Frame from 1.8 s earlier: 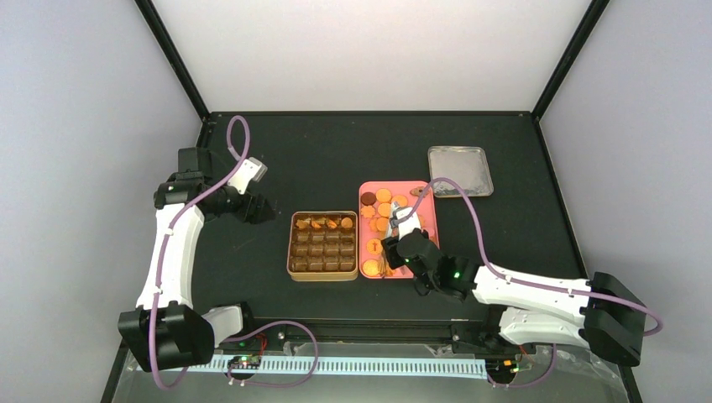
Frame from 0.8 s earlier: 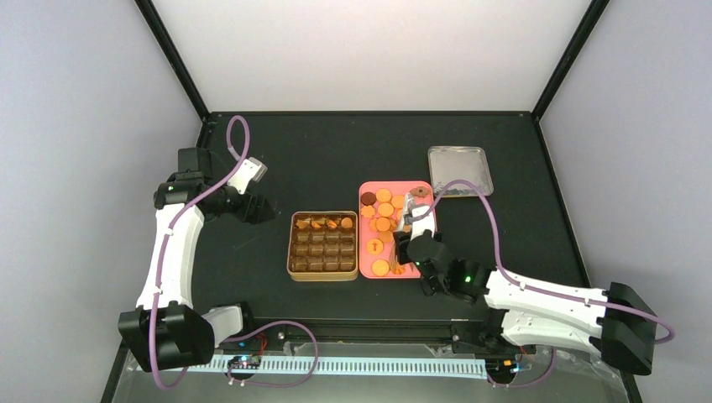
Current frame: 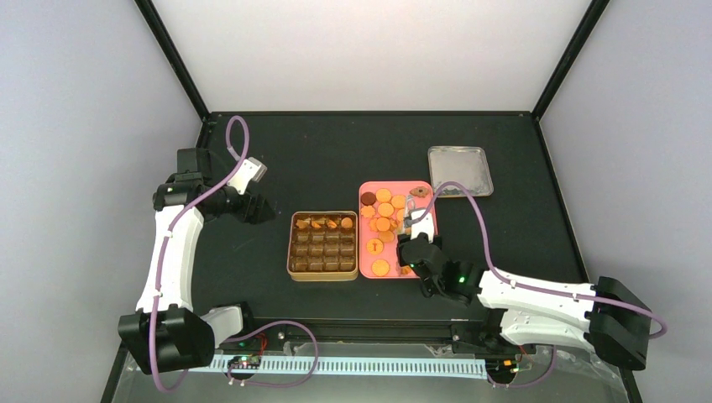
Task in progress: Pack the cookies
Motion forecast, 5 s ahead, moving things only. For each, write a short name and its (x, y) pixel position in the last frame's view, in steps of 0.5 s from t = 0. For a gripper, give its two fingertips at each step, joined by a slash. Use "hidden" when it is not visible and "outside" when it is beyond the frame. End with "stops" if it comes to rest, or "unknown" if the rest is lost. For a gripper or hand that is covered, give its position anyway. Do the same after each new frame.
white-handled metal tongs: (407, 232) (403, 232) (395, 221) (344, 210) (292, 199) (287, 199) (309, 200) (355, 207) (388, 218) (407, 220) (424, 223)
small orange cookie: (405, 268) (403, 267) (397, 255) (352, 243) (307, 231) (299, 233) stops
left gripper: (277, 212)/(271, 219) (278, 212)/(273, 219) (270, 216)/(265, 223) (262, 218)/(257, 225) (253, 220)/(249, 227) (253, 220)/(248, 227) (254, 220)/(250, 227) (256, 218)/(251, 225) stops
right gripper: (398, 236)/(413, 235) (395, 236)/(409, 234) (387, 226)/(402, 223) (337, 218)/(351, 213) (287, 210)/(300, 203) (283, 210)/(296, 203) (305, 211)/(317, 205) (350, 214)/(363, 211) (382, 219)/(396, 217) (401, 219)/(414, 220) (417, 219)/(431, 222)

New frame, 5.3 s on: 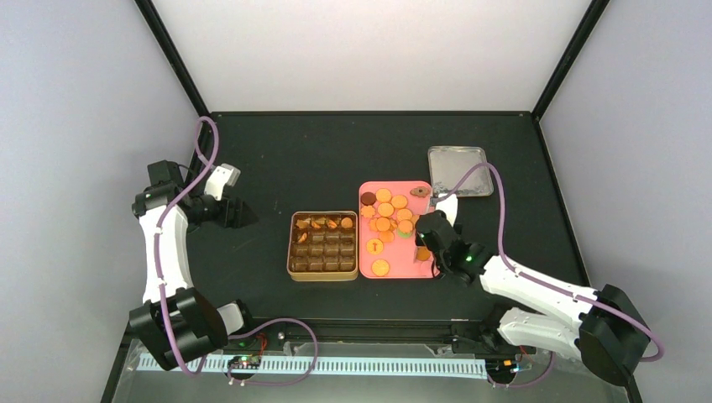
white-handled metal tongs: (425, 224) (410, 225) (414, 227) (417, 229) (418, 229) (418, 227) (422, 228) (423, 228) (401, 206) (380, 188) (368, 192)
left gripper: (258, 216)/(254, 223) (255, 214)/(250, 221) (255, 215)/(251, 222) (256, 217)/(252, 224) (257, 218)/(253, 225) (258, 218)/(254, 225) (258, 218)/(254, 225) (260, 217)/(255, 224) (292, 219)/(287, 226) (325, 227)/(320, 234) (341, 241)/(336, 248)
right gripper: (418, 219)/(432, 223) (404, 221)/(418, 222) (408, 225)/(421, 226) (409, 228)/(423, 228) (411, 229)/(425, 229) (411, 227)/(425, 227) (415, 229)/(428, 230) (416, 230)/(430, 231) (392, 209)/(407, 208) (369, 194)/(385, 191) (358, 199)/(374, 195)

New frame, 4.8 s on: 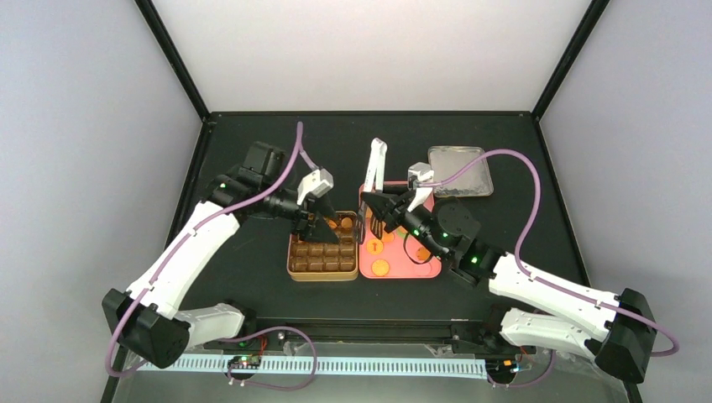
white-handled metal tongs: (373, 190) (359, 196) (352, 197) (349, 210) (348, 218) (346, 222) (344, 226) (341, 226) (349, 226) (372, 224) (398, 227)
left gripper: (339, 237)/(335, 244) (344, 248)/(339, 255) (342, 249)/(337, 256) (338, 255)/(332, 261) (331, 259)/(326, 264) (325, 261)/(319, 265) (320, 262)/(313, 267) (317, 262)/(310, 267) (316, 260)/(310, 264) (315, 251)/(308, 256) (310, 241)/(303, 246)
right gripper: (363, 196)/(378, 194) (349, 206)/(367, 197) (341, 210)/(359, 197) (346, 217)/(360, 198) (343, 227)/(358, 204) (336, 234)/(355, 211) (333, 236)/(352, 216) (331, 236)/(349, 217) (337, 236)/(354, 220) (358, 232)/(374, 222) (385, 233)/(401, 227)

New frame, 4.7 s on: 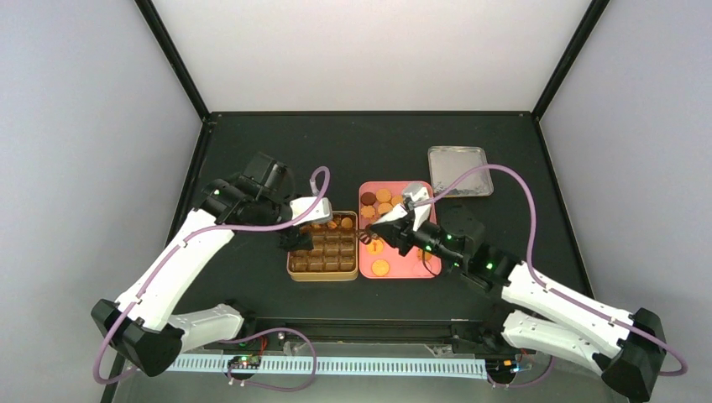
white-handled metal tongs: (385, 222) (408, 232) (427, 240) (425, 243) (421, 243) (418, 243) (412, 241) (392, 229) (347, 221) (305, 217) (306, 215)
left gripper: (314, 245)/(307, 250) (306, 237)/(299, 242) (300, 230)/(293, 236) (299, 230)/(292, 236) (299, 230)/(291, 236) (298, 230)/(291, 236) (296, 230)/(288, 236) (280, 227)/(271, 233) (267, 228)/(259, 234) stops
right gripper: (370, 228)/(387, 222) (397, 236)/(412, 231) (418, 243)/(433, 238) (416, 246)/(431, 241) (413, 246)/(427, 242) (410, 245)/(424, 242) (404, 244)/(418, 240) (381, 235)/(397, 230) (337, 229)/(352, 222) (297, 226)/(311, 217) (299, 224)/(312, 215)

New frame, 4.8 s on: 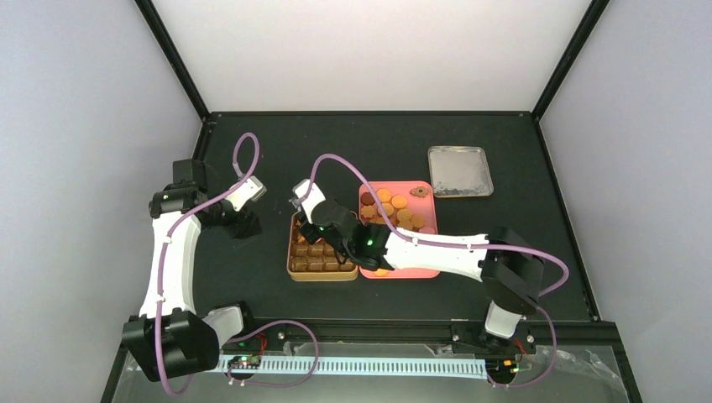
white-handled metal tongs: (306, 216) (307, 214) (308, 213) (312, 214) (317, 216) (318, 213) stops
right gripper: (298, 225)/(311, 216) (300, 222)/(313, 214) (302, 220)/(315, 213) (306, 220)/(319, 214) (312, 223)/(324, 216) (312, 219)/(325, 213) stops

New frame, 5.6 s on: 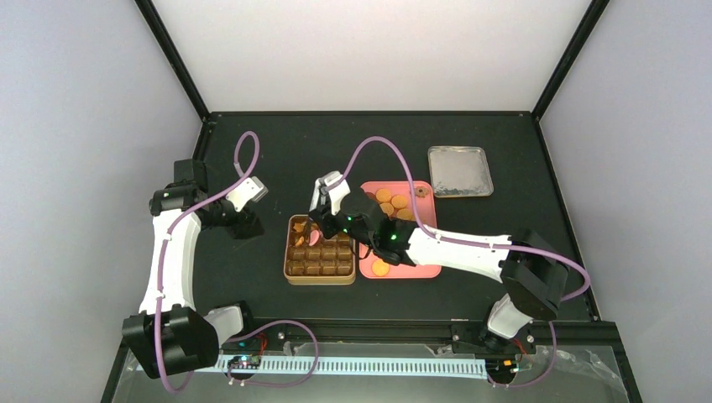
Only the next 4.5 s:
white-handled metal tongs: (315, 209) (310, 207) (312, 206) (310, 208) (304, 213) (301, 217) (307, 218) (342, 216) (376, 214) (394, 213)
right gripper: (308, 214)/(322, 210) (304, 212)/(317, 208) (306, 211)/(319, 207) (305, 213)/(318, 208) (299, 218)/(312, 211) (296, 222)/(309, 214) (301, 223)/(315, 216) (335, 220)/(349, 216) (369, 217)/(383, 216) (387, 216)/(400, 216)

